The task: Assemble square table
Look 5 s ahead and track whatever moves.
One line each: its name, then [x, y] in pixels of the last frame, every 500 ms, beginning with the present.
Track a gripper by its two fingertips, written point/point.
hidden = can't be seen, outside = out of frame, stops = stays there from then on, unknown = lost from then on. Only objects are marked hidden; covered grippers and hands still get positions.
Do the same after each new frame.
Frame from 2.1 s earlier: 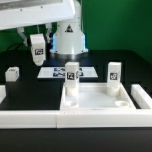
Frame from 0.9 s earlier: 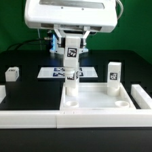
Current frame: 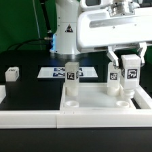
white table leg: [130, 76] [121, 83] [122, 84] [122, 85] [123, 87] [123, 87] [123, 87] [123, 87] [123, 87] [122, 87] [119, 86]
gripper: [123, 69]/[137, 67] [115, 75]/[128, 74] [117, 76]/[130, 75] [117, 81]/[130, 80] [115, 81]/[131, 80] [108, 82]/[137, 79] [108, 82]/[137, 80] [111, 76]/[141, 74] [110, 81]/[140, 76] [104, 83]/[134, 79] [113, 82]/[126, 80]

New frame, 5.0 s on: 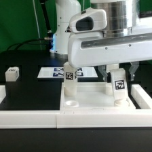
white table leg: [119, 86] [121, 87] [128, 89] [131, 89] [131, 89] [131, 89] [132, 89] [133, 89] [134, 89] stops
white square tabletop: [95, 97] [94, 97] [98, 98] [99, 98] [99, 98] [99, 98] [101, 98] [103, 98] [105, 98] stops
white table leg: [71, 79] [71, 78] [74, 79] [74, 79] [74, 79] [74, 79] [76, 79] [78, 79] [80, 79] stops
white table leg: [112, 78] [112, 78] [116, 79] [116, 79] [116, 79] [116, 79] [118, 79] [120, 79] [121, 79] stops
gripper: [113, 82]/[126, 80] [115, 81]/[129, 82] [122, 82]/[129, 86] [124, 81]/[129, 87] [118, 81]/[143, 88] [117, 83]/[148, 84] [126, 83]/[140, 85] [124, 84]/[136, 87] [131, 83]/[135, 88] [127, 80]/[151, 87] [119, 83]/[151, 85]

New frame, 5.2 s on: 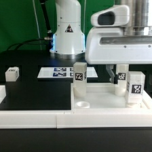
white table leg: [135, 89] [136, 89] [136, 90] [139, 90] [137, 90] [137, 90] [137, 90] [137, 90] [138, 89] [135, 90] [135, 90]
white table leg: [80, 79] [81, 79] [82, 79] [82, 79] [82, 79] [82, 79] [82, 79] [83, 78] [83, 76] [81, 79] [81, 79]
gripper: [121, 84]/[151, 83] [130, 83]/[144, 84] [131, 84]/[141, 87] [138, 83]/[141, 87] [130, 81]/[149, 89] [124, 84]/outside [130, 85]/[148, 87] [133, 84]/[141, 88] [145, 84]/[145, 88] [125, 85]/[150, 89] [124, 88]/[149, 91]

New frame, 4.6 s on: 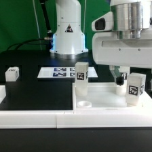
gripper: [124, 85]/[150, 89] [124, 88]/[149, 91] [130, 89]/[142, 91] [137, 88]/[137, 92] [134, 86]/[139, 92] [127, 85]/[149, 93] [124, 88]/outside [134, 89]/[147, 91] [134, 89]/[140, 92] [140, 89]/[140, 93] [133, 89]/[146, 95]

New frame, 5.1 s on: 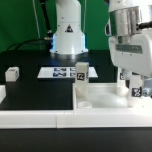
white table leg: [136, 91] [136, 91] [137, 91] [135, 92] [138, 92] [138, 92] [133, 91] stops
white square tabletop: [107, 98] [107, 98] [107, 98] [107, 98] [108, 97] [108, 98] [105, 96] [105, 97] stops
white table leg: [82, 79] [82, 79] [82, 79] [82, 79] [83, 77] [83, 78] [82, 75] [81, 78] stops
gripper: [132, 88]/[146, 95] [128, 89]/outside [131, 90]/outside [131, 91]/[145, 92] [136, 88]/[142, 93] [136, 88]/[138, 93] [135, 88]/[133, 92] [145, 78]/[142, 86] [148, 62]/[148, 68] [148, 62]/[148, 68] [125, 54]/[127, 57]

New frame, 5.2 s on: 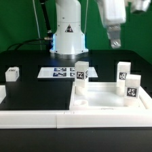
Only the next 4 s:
gripper: [111, 44]/[113, 44] [105, 46]/[117, 45] [66, 46]/[85, 43] [28, 35]/[52, 32] [28, 39]/[52, 37] [2, 58]/[23, 56] outside/[11, 67] outside/[13, 68] outside/[18, 69]

